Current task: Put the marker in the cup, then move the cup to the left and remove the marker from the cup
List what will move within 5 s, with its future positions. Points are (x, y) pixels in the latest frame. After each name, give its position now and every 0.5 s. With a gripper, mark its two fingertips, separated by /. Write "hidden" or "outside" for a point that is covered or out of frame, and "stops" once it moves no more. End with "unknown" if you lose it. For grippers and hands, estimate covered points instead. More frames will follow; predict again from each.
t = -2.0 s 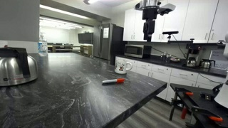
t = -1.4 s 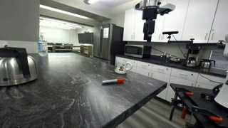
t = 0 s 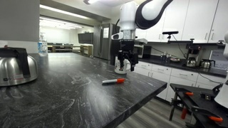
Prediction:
grey marker with orange cap: (113, 81) (113, 81) (113, 81) (117, 73) (125, 59) (127, 54) (124, 60) (122, 64) stops
gripper: (122, 67)/(132, 71) (115, 76)/(122, 80) (113, 80)/(116, 82) (113, 77)/(115, 78) (127, 58)/(129, 59) (129, 48)/(131, 49) (128, 53)/(130, 53) (124, 58)/(126, 58) (119, 56)/(124, 58) (120, 51)/(127, 54) (125, 49)/(130, 50)

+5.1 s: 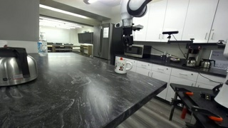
grey marker with orange cap: (121, 65) (121, 65) (121, 65) (120, 65) (118, 65) (115, 65) (111, 69) (110, 73) stops
white cartoon mug: (122, 66) (122, 66) (122, 66) (121, 66) (119, 66) (116, 66) (112, 70) (111, 74) stops
gripper: (125, 49)/(130, 51) (123, 54)/(123, 55) (123, 59)/(121, 61) (122, 62)/(121, 63) (120, 63)/(120, 63) (116, 62)/(116, 63) (111, 65)/(111, 65) (108, 69)/(108, 69) (107, 69)/(107, 70) (104, 63)/(107, 66) (108, 53)/(119, 55)

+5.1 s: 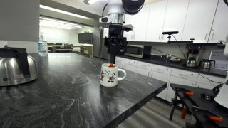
grey marker with orange cap: (110, 74) (110, 74) (110, 74) (110, 74) (110, 74) (110, 74) (110, 73) (110, 70) (109, 59) (111, 47) (115, 52)
gripper: (109, 54)/(120, 56) (110, 59)/(125, 59) (114, 61)/(127, 60) (112, 63)/(123, 62) (107, 66)/(117, 65) (107, 69)/(115, 68) (108, 71)/(113, 71) (107, 69)/(112, 69) (106, 57)/(110, 57) (107, 42)/(111, 42) (112, 51)/(115, 51)

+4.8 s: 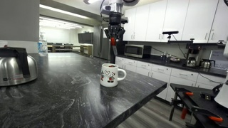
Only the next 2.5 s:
grey marker with orange cap: (114, 47) (116, 60) (122, 66) (129, 70) (135, 75) (135, 77)
gripper: (112, 45)/(115, 46) (113, 60)/(115, 60) (116, 64)/(118, 65) (124, 71)/(126, 71) (132, 74)/(133, 75) (125, 69)/(127, 71)

